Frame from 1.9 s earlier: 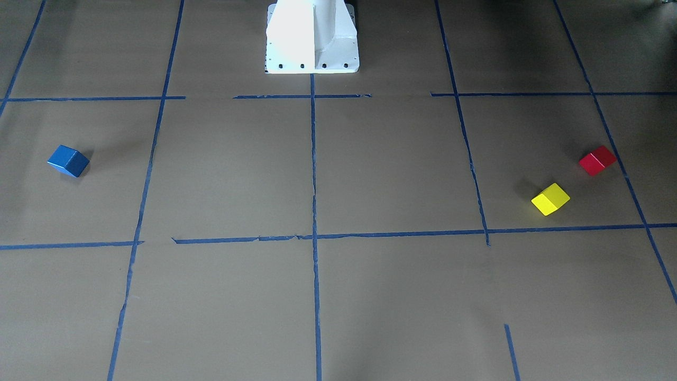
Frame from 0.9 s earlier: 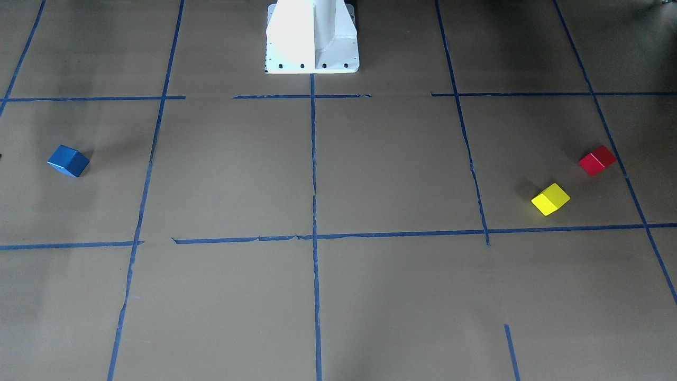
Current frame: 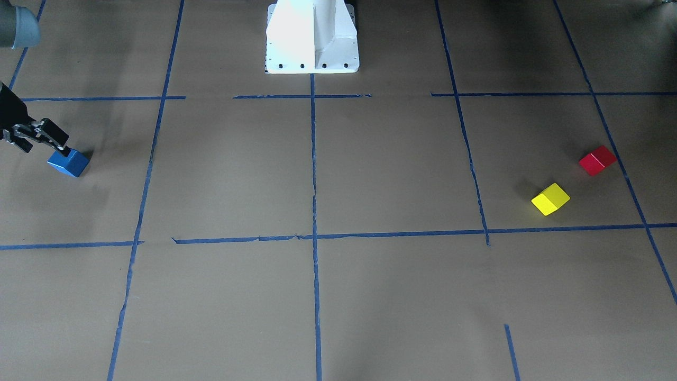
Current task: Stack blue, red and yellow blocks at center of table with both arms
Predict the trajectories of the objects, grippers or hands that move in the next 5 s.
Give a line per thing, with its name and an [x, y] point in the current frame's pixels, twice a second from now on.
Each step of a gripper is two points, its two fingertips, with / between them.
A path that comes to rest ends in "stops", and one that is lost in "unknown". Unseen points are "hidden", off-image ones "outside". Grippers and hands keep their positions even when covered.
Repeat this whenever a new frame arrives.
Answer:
blue block: [69, 162] [69, 162] [69, 162] [86, 164] [154, 171] [211, 174] [268, 177] [315, 180] stops
robot's right gripper: [75, 155]/[39, 151] [82, 157]/[46, 154] [84, 161]/[54, 159] [93, 163]/[71, 162] [161, 167]/[139, 170] [257, 173]/[234, 177] [312, 174]/[290, 178] [324, 175]/[303, 177] [323, 174]/[302, 176] [332, 171]/[296, 175] [313, 185]/[272, 190]

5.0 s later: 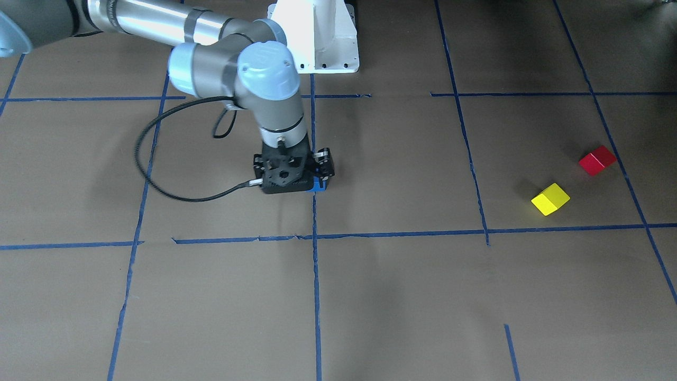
robot's left gripper: outside outside outside outside/[670, 131] outside/[644, 148] [652, 164]/[618, 162] [632, 159]/[603, 165] [612, 152]/[586, 163] [609, 149]/[583, 161] [602, 154]/[584, 162] [594, 158]/[578, 164]
robot's right gripper: [317, 183]/[277, 187] [221, 220]/[175, 229] [41, 214]/outside outside outside stops

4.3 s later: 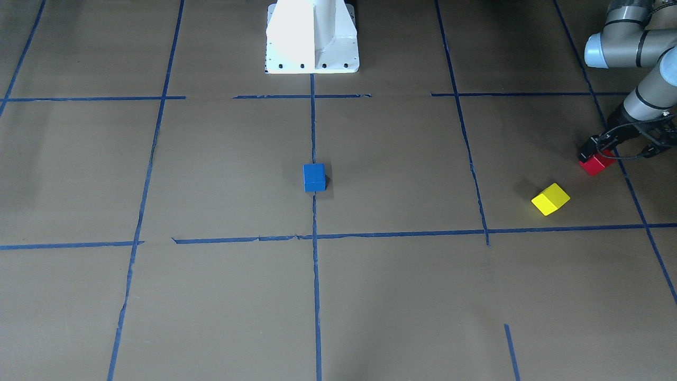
red block: [597, 161] [588, 162] [580, 163] [505, 164] [427, 164] [357, 165] [321, 166] [314, 164] stops
robot's left gripper: [607, 150]/[582, 161] [599, 156]/[584, 163] [579, 159]/[562, 163] [524, 161]/[505, 160] [446, 165]/[424, 163] [366, 165]/[342, 164] [329, 167]/[306, 168] [324, 162]/[301, 162] stops

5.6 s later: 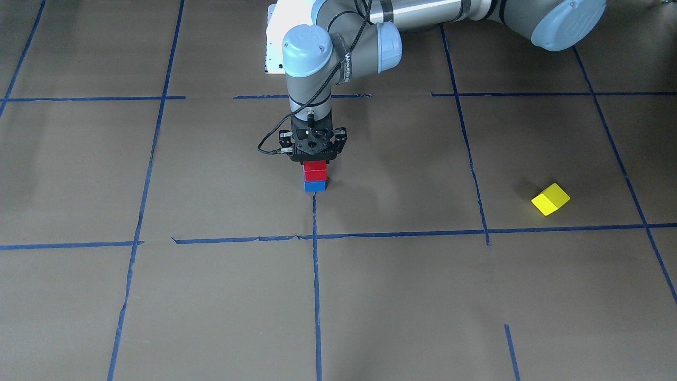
yellow block: [550, 199] [550, 199] [550, 199] [550, 199] [550, 199] [550, 199] [550, 199] [550, 199] [549, 199] [540, 200] [532, 201]
robot's left gripper: [325, 165]/[303, 166] [326, 166]/[300, 167] [331, 165]/[293, 167] [387, 170]/[346, 168] [499, 189]/[457, 177] [577, 197]/[541, 172] [588, 208]/[557, 180] [584, 211]/[553, 185] [566, 208]/[537, 182] [560, 208]/[533, 183] [545, 208]/[529, 193]

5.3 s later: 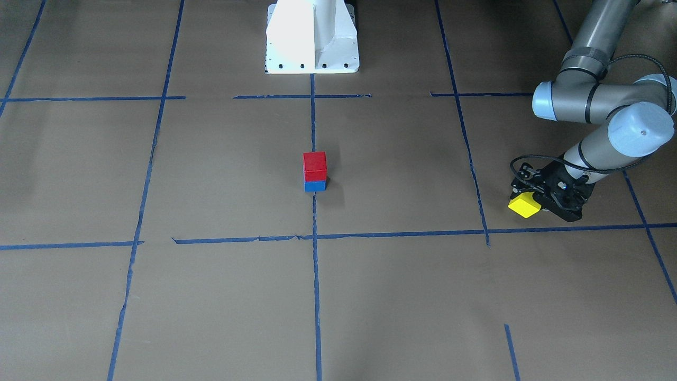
yellow block: [527, 202] [462, 181] [398, 160] [347, 145] [335, 149] [322, 154] [316, 156] stops
robot's left gripper: [535, 211]/[517, 198] [462, 188]/[442, 185] [390, 162]/[367, 164] [338, 151]/[314, 153] [324, 159]/[300, 161] [327, 161]/[303, 163] [327, 161]/[304, 164] [327, 162]/[304, 164] [328, 162]/[302, 164] [333, 156]/[292, 158] [383, 150]/[340, 147]

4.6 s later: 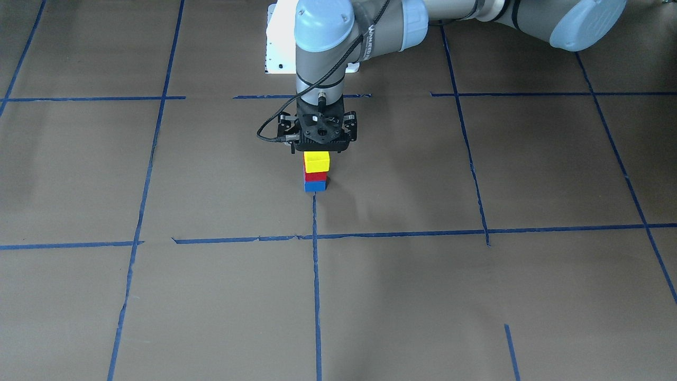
robot's left gripper: [334, 154]/[293, 155] [409, 150]/[365, 147] [569, 171]/[521, 160] outside/[661, 142] outside/[676, 117] stops

